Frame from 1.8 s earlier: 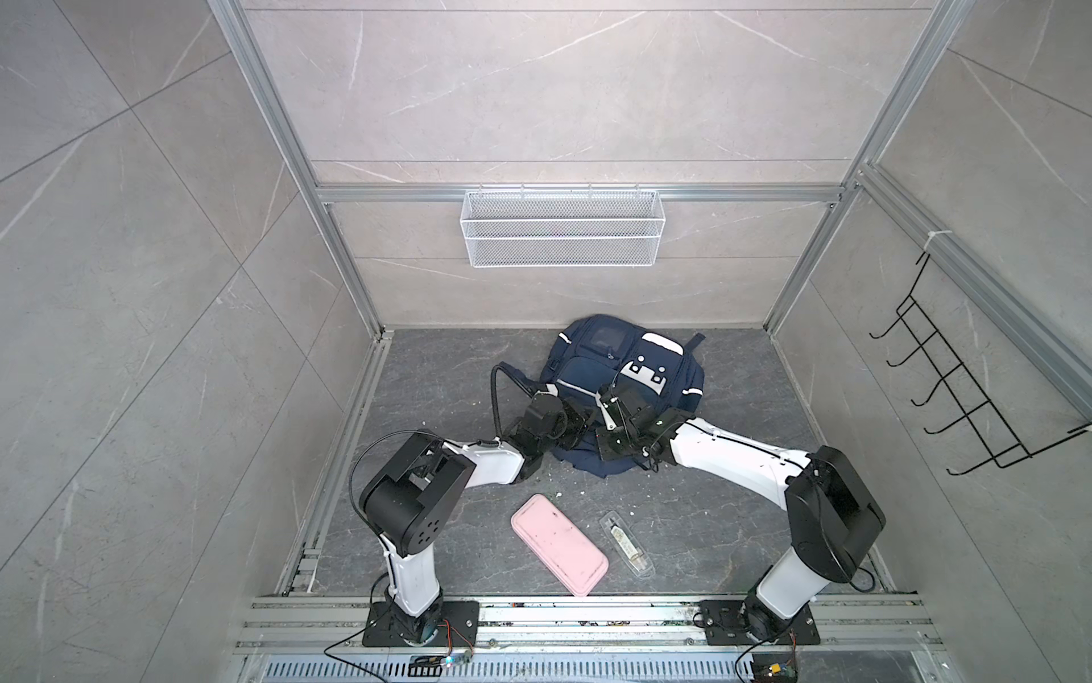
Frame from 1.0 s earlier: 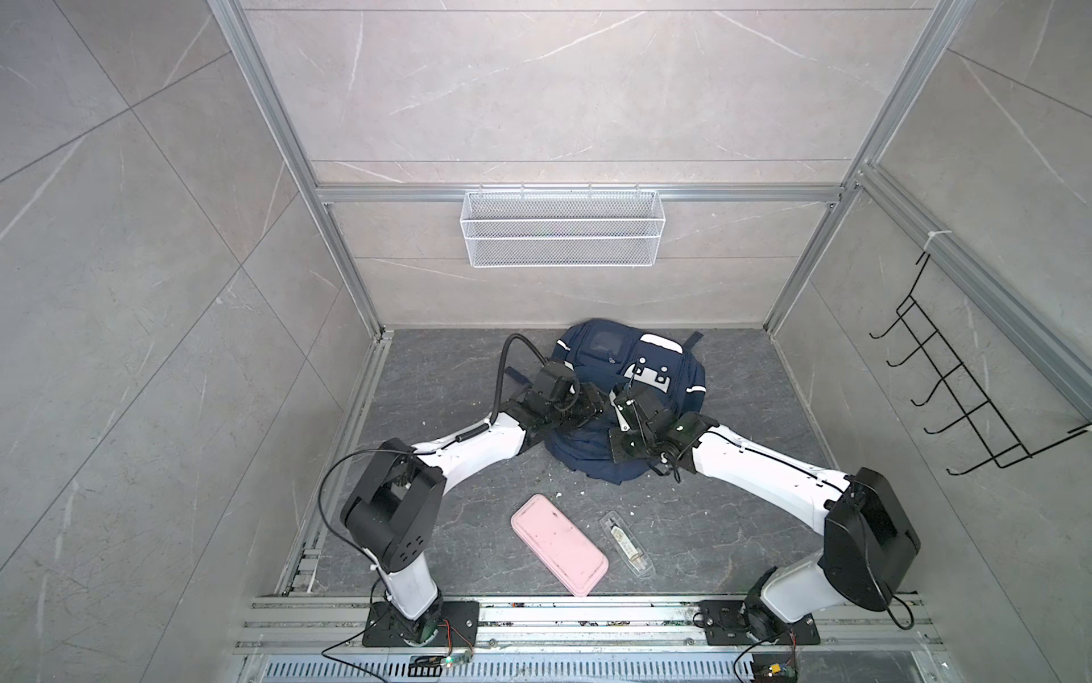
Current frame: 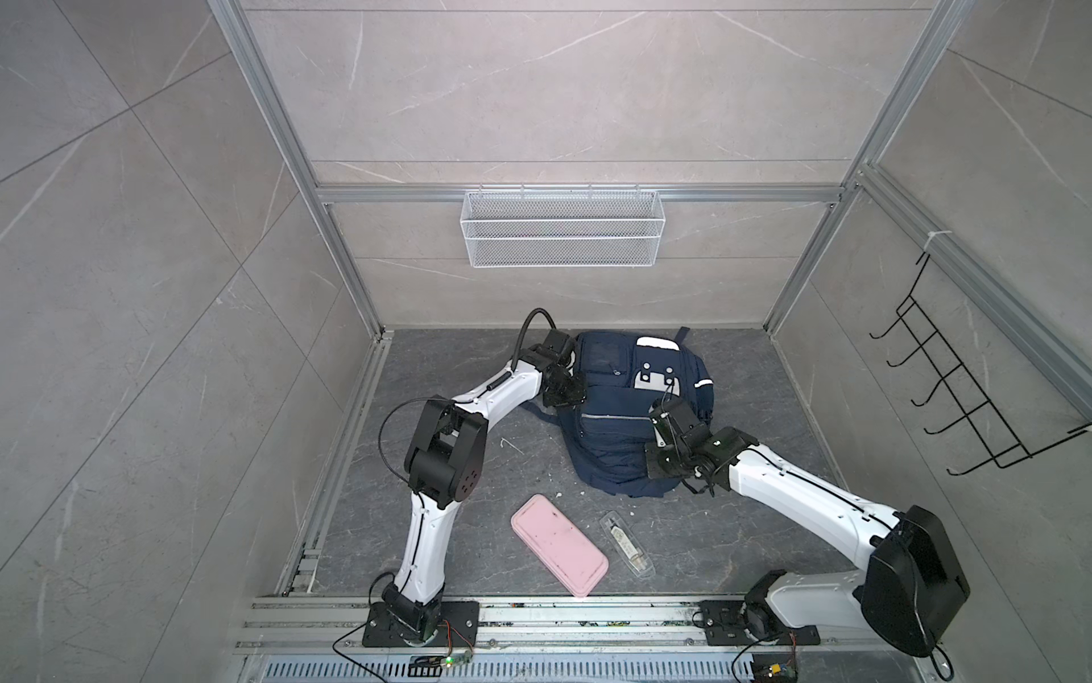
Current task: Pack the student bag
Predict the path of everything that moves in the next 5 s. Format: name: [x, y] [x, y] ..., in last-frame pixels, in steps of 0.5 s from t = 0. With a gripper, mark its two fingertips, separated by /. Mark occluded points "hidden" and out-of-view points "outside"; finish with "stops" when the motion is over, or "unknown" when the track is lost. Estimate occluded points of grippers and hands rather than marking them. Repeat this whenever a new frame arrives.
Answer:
navy blue backpack: [635, 406] [634, 406] [631, 407] [628, 408] [588, 406] [571, 405] [561, 403] [542, 398] [535, 396] [543, 398] [555, 399]
left gripper: [578, 394]/[577, 401] [578, 396]/[576, 403] [573, 399]/[571, 406] [569, 402]/[567, 409] [539, 408]/[539, 415] [522, 402]/[523, 408] [517, 400]/[518, 406] [514, 406]/[517, 413] [524, 412]/[527, 419] [532, 414]/[535, 421] [539, 415]/[542, 422]
right gripper: [648, 463]/[650, 470] [648, 463]/[650, 470] [647, 463]/[649, 470] [646, 463]/[647, 470] [631, 452]/[633, 458] [581, 458]/[584, 465] [538, 457]/[541, 464] [560, 437]/[562, 444] [573, 437]/[575, 443] [562, 444]/[564, 451] [547, 452]/[549, 459]

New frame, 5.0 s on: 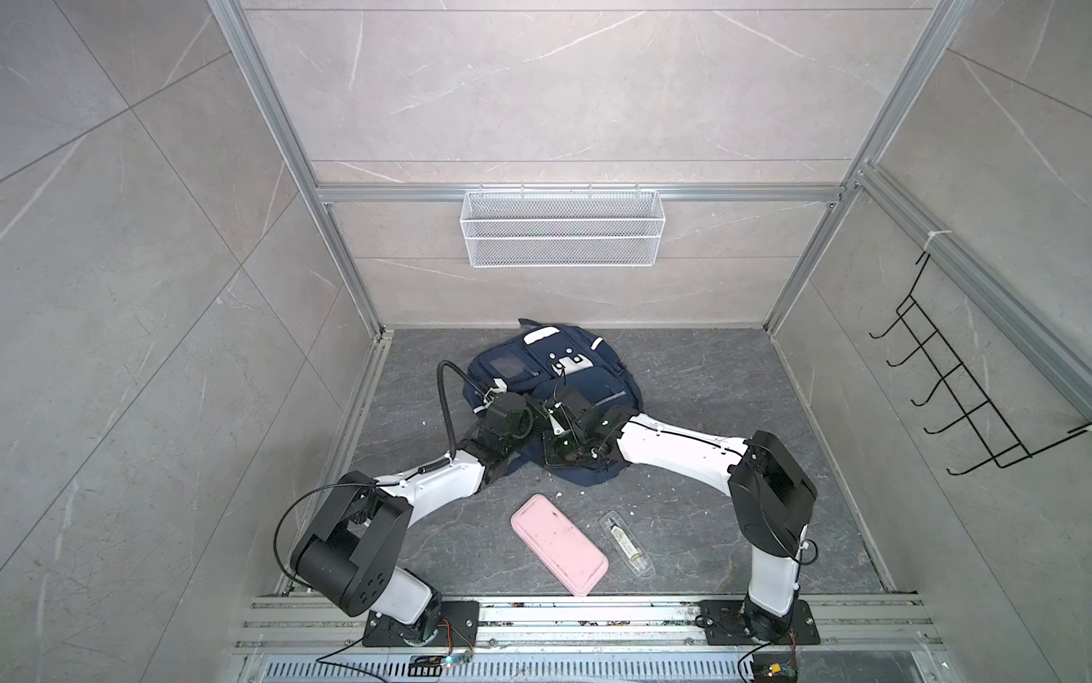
navy blue backpack: [556, 400] [576, 398] [583, 398] [575, 401] [569, 407] [574, 408] [582, 408] [585, 409] [590, 414] [586, 414] [579, 412]
left gripper: [539, 415]/[543, 422] [527, 390]/[531, 397] [531, 406]/[533, 413] [534, 408]/[536, 415] [524, 409]/[525, 416] [514, 410]/[515, 417] [518, 428]/[518, 434] [522, 424]/[522, 431] [524, 421]/[524, 427] [518, 417]/[518, 424] [511, 411]/[511, 418]
right gripper: [546, 452]/[548, 459] [589, 441]/[591, 448] [593, 444]/[595, 451] [561, 446]/[563, 452] [538, 444]/[540, 451] [563, 451]/[564, 458] [586, 451]/[588, 458] [582, 451]/[584, 458] [550, 443]/[552, 450] [557, 449]/[559, 457] [585, 471]/[590, 482]

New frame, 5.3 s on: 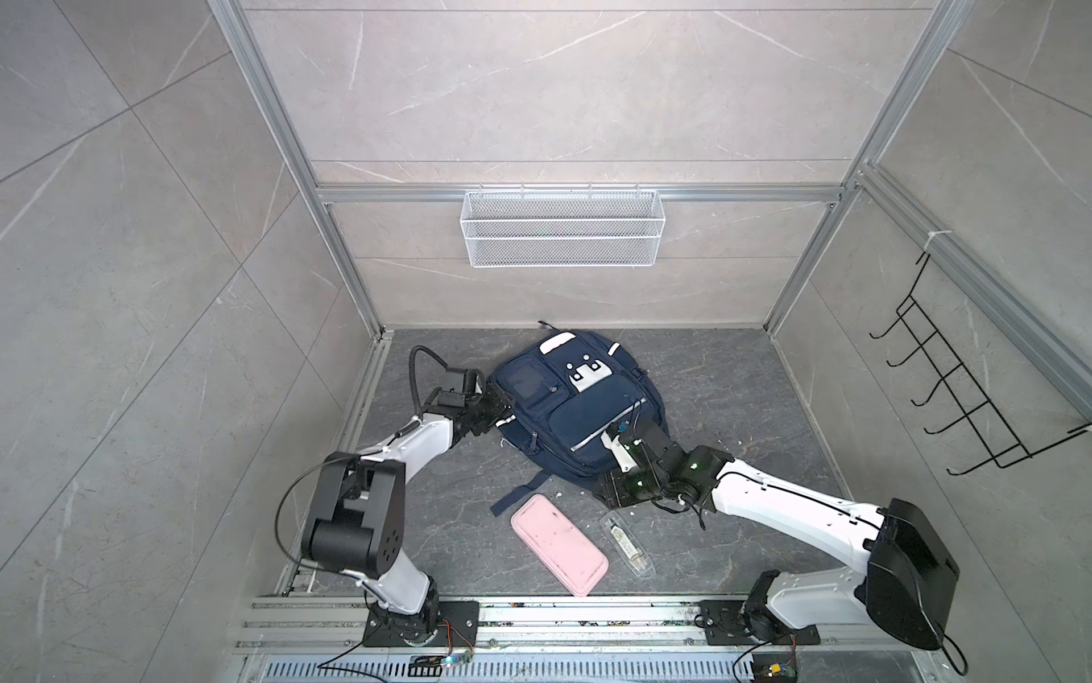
left gripper: [508, 408]/[508, 417] [538, 445]/[536, 461] [555, 508]/[552, 524] [563, 542]/[560, 559] [557, 544]/[553, 561] [542, 536]/[540, 550] [536, 515]/[535, 529] [540, 505]/[535, 519] [540, 519]/[535, 530] stops
right gripper: [595, 488]/[602, 500] [573, 514]/[580, 522] [571, 525]/[578, 532] [569, 530]/[576, 537] [565, 531]/[572, 538] [556, 527]/[562, 533] stops

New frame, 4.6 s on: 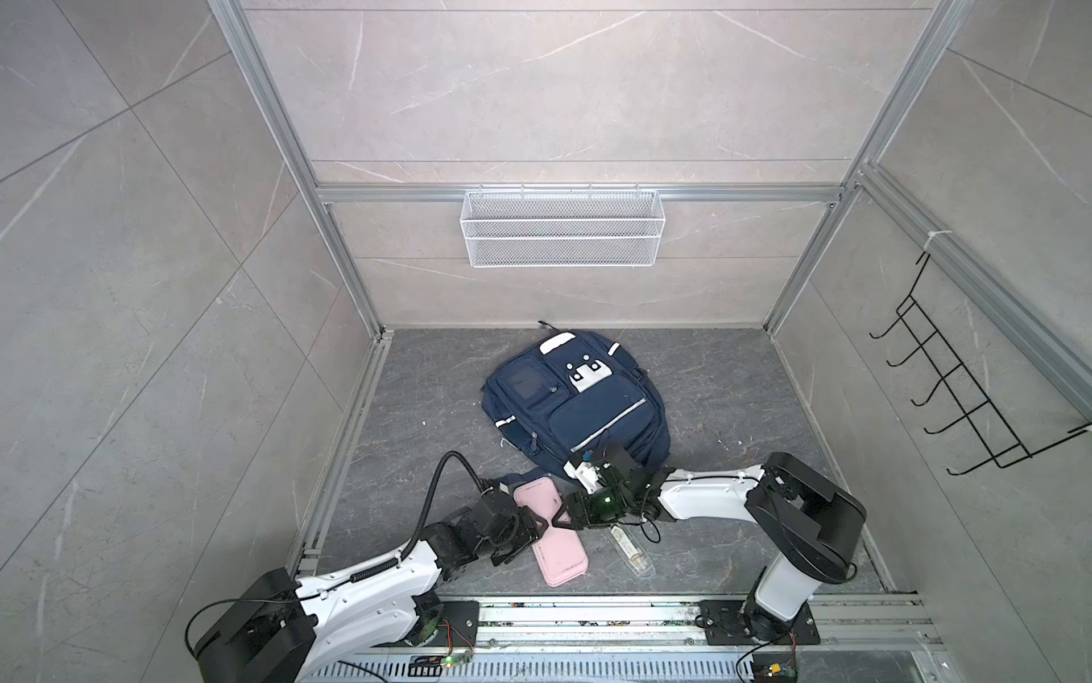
pink pencil case: [549, 531] [548, 533] [545, 534] [540, 532] [537, 531] [532, 527] [533, 521] [549, 505] [571, 488] [577, 488] [586, 486]
left gripper: [546, 522]/[541, 533] [544, 525]/[538, 534] [541, 524]/[537, 533] [539, 521]/[535, 529] [537, 519]/[534, 528] [539, 515]/[534, 523] [541, 509]/[537, 518] [559, 494]/[554, 504] [581, 479]/[576, 490] [589, 478]/[584, 489] [584, 461]/[579, 474]
right gripper: [551, 521]/[558, 528] [550, 522]/[557, 529] [548, 520]/[554, 528] [544, 516]/[551, 524] [543, 514]/[549, 522] [539, 514]/[546, 522] [549, 498]/[555, 508] [565, 468]/[571, 480] [563, 455]/[570, 467] [563, 453]/[570, 465] [572, 450]/[577, 462]

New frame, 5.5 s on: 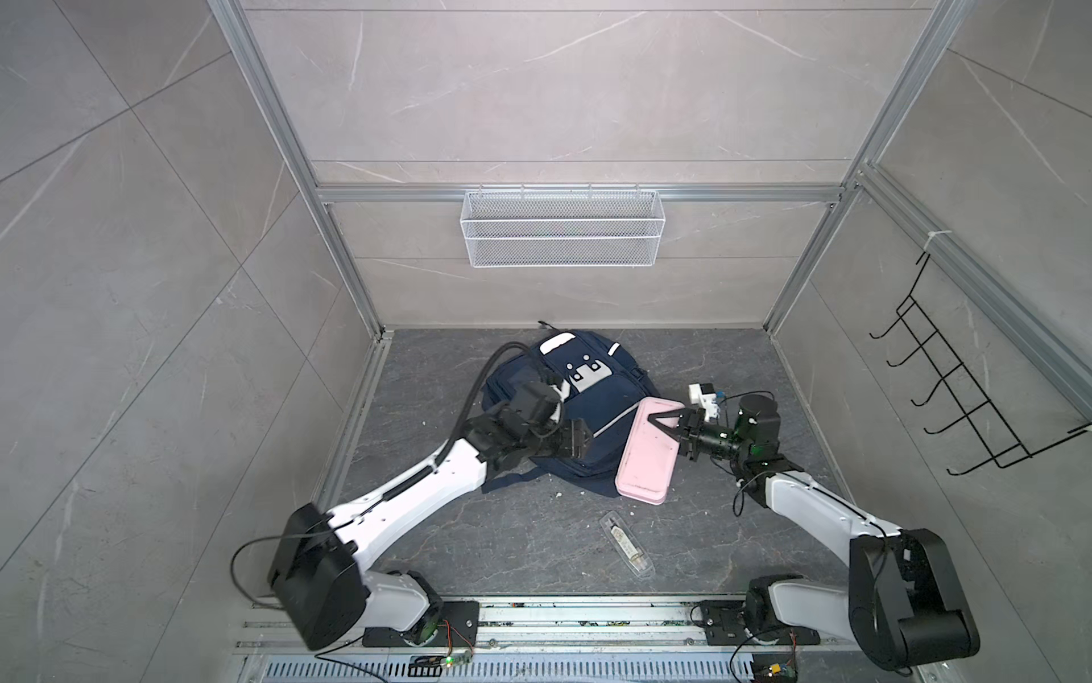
pink pencil case: [650, 451] [696, 454] [696, 456] [694, 458] [675, 453] [631, 435] [593, 419] [577, 412] [575, 413] hidden hidden
left gripper: [590, 434]/[584, 458] [645, 449]/[628, 471] [640, 453]/[627, 468] [632, 448]/[626, 454] [627, 421]/[622, 426] [613, 399]/[608, 403] [598, 387]/[593, 391] [581, 378]/[576, 381] [581, 377]/[576, 380] [582, 389]/[574, 396] [583, 405]/[571, 416]
right gripper: [647, 417]/[652, 429] [698, 423]/[700, 435] [696, 424]/[700, 436] [693, 426]/[697, 438] [674, 421]/[677, 433] [632, 404]/[636, 416] [604, 398]/[608, 410] [598, 395]/[603, 406] [612, 408]/[620, 418] [615, 431]/[622, 444] [614, 457]/[619, 474]

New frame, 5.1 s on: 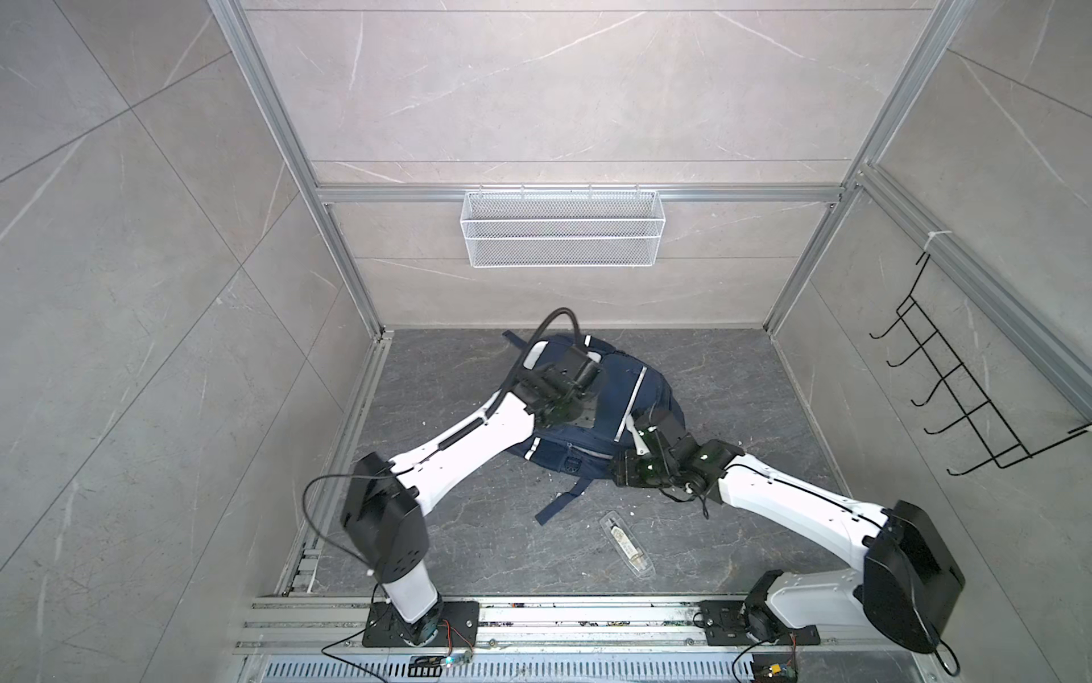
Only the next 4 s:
left gripper: [584, 410]/[570, 422] [539, 433]/[528, 446] [531, 421]/[526, 434] [531, 426]/[526, 437] [531, 426]/[528, 436] [533, 425]/[530, 434] [533, 426]/[530, 434] stops
right gripper: [614, 464]/[618, 482] [563, 472]/[570, 489] [550, 464]/[556, 479] [538, 459]/[544, 470] [541, 457]/[545, 466] [541, 454]/[544, 461] [543, 451]/[547, 458] [557, 457]/[561, 464] [578, 470]/[581, 477]

